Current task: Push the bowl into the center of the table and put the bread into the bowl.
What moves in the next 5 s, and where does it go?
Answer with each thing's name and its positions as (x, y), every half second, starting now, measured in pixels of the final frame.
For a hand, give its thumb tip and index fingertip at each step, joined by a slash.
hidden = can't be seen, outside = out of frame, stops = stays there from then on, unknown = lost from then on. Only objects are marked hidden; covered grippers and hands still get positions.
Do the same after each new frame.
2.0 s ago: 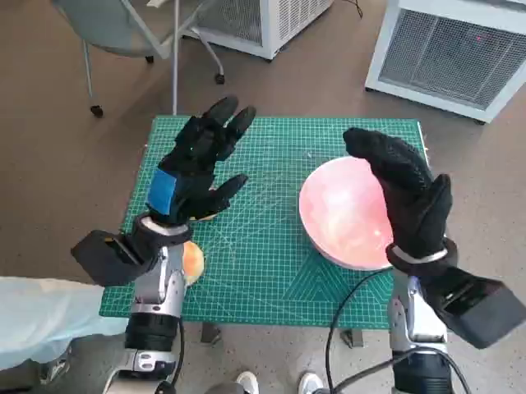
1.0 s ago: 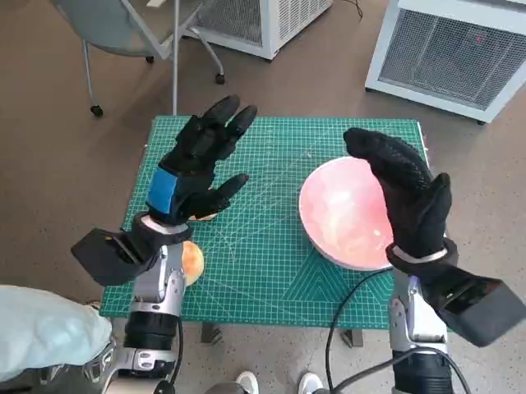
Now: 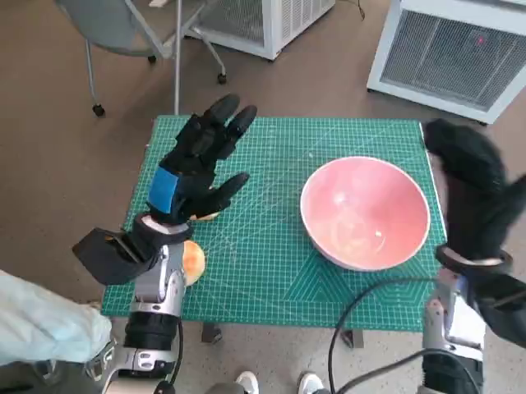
pink bowl: (363, 213) (363, 213) (363, 213) (363, 213) (358, 211) (346, 207) (332, 202) (311, 201) (298, 202) (290, 203) (289, 203)
hand on the left: (247, 176)/(255, 108) (246, 175)/(253, 108) (244, 175)/(252, 108) (242, 174)/(249, 109) (239, 175)/(244, 110) (233, 178)/(235, 113) (228, 179)/(226, 115) (224, 178)/(219, 115) (222, 181)/(217, 118) stops
hand on the right: (524, 178)/(429, 126) (524, 179)/(478, 138) (524, 182)/(512, 150) (516, 189)/(487, 160) (502, 189)/(463, 163) (478, 178)/(440, 156) (455, 167)/(418, 149) (432, 155)/(394, 140) (412, 145)/(375, 135) (397, 135)/(361, 129) (416, 125)/(377, 117)

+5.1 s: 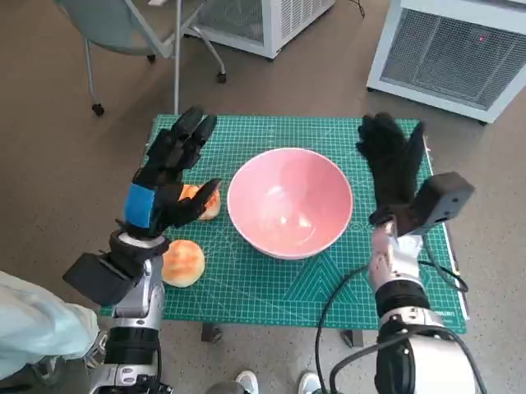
oblong striped bread: (188, 202) (188, 202) (188, 202) (188, 202) (188, 202) (188, 202) (188, 202) hidden (192, 199) (191, 195) (202, 181)
hand on the left: (219, 181)/(215, 117) (223, 174)/(219, 110) (226, 169)/(225, 104) (224, 171)/(226, 102) (188, 180)/(192, 108) (178, 202)/(193, 138) (184, 213)/(204, 158) (188, 216)/(208, 168) (193, 215)/(210, 176) (196, 212)/(212, 176) (205, 200)/(226, 163)
hand on the right: (422, 123)/(382, 115) (445, 137)/(380, 111) (465, 153)/(378, 111) (473, 176)/(380, 124) (471, 178)/(379, 125) (462, 175)/(372, 126) (457, 172)/(369, 126) (455, 170)/(367, 125) (455, 170)/(365, 125) stops

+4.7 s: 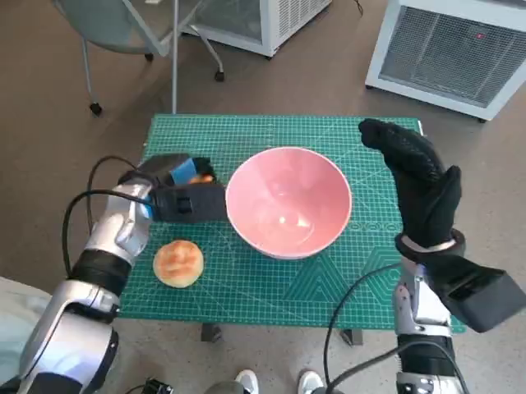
oblong striped bread: (191, 192) (209, 174) (233, 164) (274, 188) (297, 203) (290, 211) (285, 219) (294, 212) (295, 211) (288, 217) (288, 217)
hand on the left: (196, 210)/(214, 175) (211, 193)/(235, 154) (231, 184)/(260, 144) (268, 207)/(303, 173) (288, 222)/(328, 190) (281, 228)/(327, 182) (257, 237)/(305, 173) (206, 252)/(251, 179) (173, 268)/(216, 191) (170, 283)/(214, 210) (173, 287)/(216, 224)
hand on the right: (455, 167)/(362, 124) (454, 167)/(360, 125) (454, 168)/(359, 127) (455, 172)/(360, 130) (457, 175)/(361, 133) (458, 177)/(362, 135) (456, 177)/(361, 136) (453, 176)/(358, 137) (447, 174)/(352, 137) (444, 171)/(345, 137) (445, 170)/(345, 137)

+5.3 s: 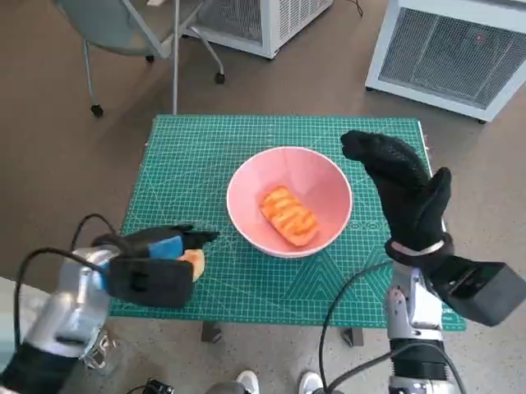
round bread bun: (180, 263) (179, 262) (175, 229) (183, 185) (245, 180) (303, 182) (301, 193) (298, 204) stops
hand on the left: (177, 287)/(218, 235) (180, 284)/(210, 246) (180, 253)/(203, 217) (189, 211)/(211, 170) (245, 205)/(276, 167) (299, 204)/(337, 170) (296, 214)/(338, 168) (294, 225)/(340, 167) (284, 216)/(329, 144) (273, 198)/(300, 107) (257, 173)/(247, 73)
hand on the right: (445, 169)/(345, 136) (447, 169)/(347, 137) (447, 169)/(348, 137) (446, 170)/(348, 138) (447, 172)/(349, 141) (454, 173)/(354, 142) (455, 174)/(355, 142) (455, 175)/(357, 141) (456, 174)/(357, 141) (461, 171)/(358, 134) (465, 160)/(359, 120)

